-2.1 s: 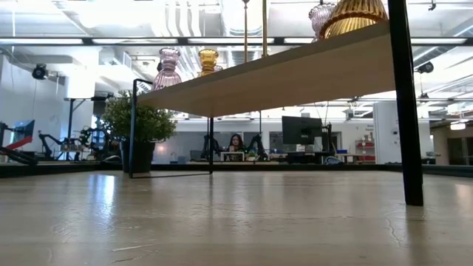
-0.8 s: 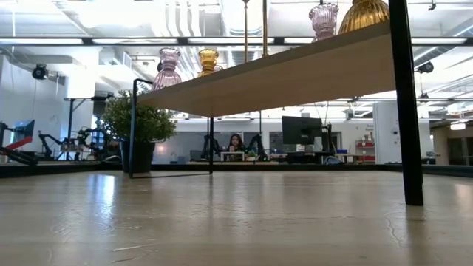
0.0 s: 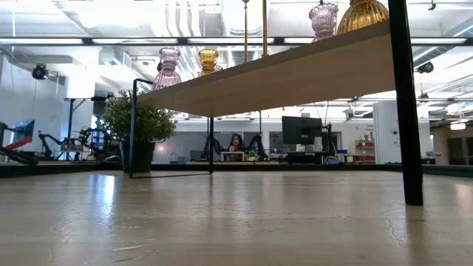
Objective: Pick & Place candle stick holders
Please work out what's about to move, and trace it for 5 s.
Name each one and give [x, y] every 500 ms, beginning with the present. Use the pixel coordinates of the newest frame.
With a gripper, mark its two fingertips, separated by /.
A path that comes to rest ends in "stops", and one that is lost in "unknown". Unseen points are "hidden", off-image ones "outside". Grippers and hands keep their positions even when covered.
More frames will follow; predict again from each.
robot's right gripper: [347, 26]/[342, 33] [348, 24]/[342, 34] outside outside outside outside outside outside outside stops

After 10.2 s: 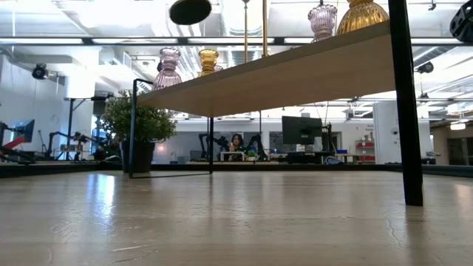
short brass candlestick holder: [189, 3] [214, 5] [229, 14] [241, 22] [246, 29] [248, 32] [249, 34] stops
robot's left gripper: outside outside outside [245, 4]/[245, 3] [253, 20]/[253, 19] [257, 31]/[257, 30] [257, 33]/[257, 32] [257, 42]/[257, 42] stops

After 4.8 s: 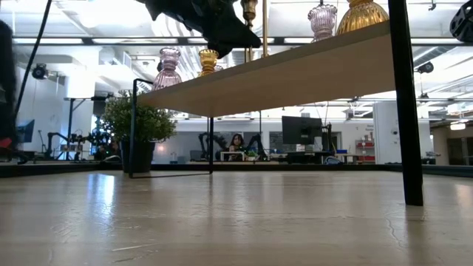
robot's left gripper: [258, 44]/[258, 43] [259, 44]/[259, 42] [260, 43]/[260, 39] [257, 49]/[257, 44] [247, 40]/[246, 35] [232, 32]/[231, 27] outside outside outside [130, 11]/[129, 10] [117, 35]/[116, 34]

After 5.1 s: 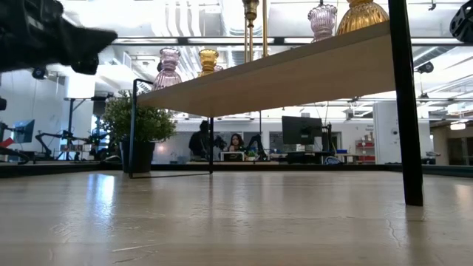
robot's left gripper: [115, 37]/[114, 36] [118, 69]/[118, 69] stops
robot's right gripper: outside outside outside outside outside outside [437, 87]/[436, 87] [408, 24]/[408, 24] outside [354, 8]/[354, 8] [358, 43]/[358, 43]

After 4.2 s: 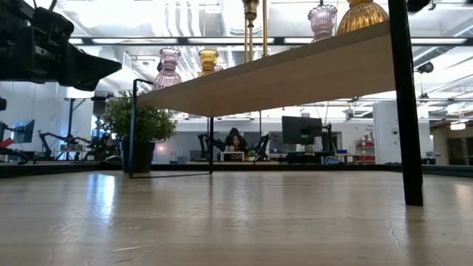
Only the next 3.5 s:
robot's right gripper: outside [352, 25]/[352, 25] [362, 45]/[362, 45] [365, 60]/[365, 60] [361, 80]/[361, 80] [358, 94]/[358, 94] stops

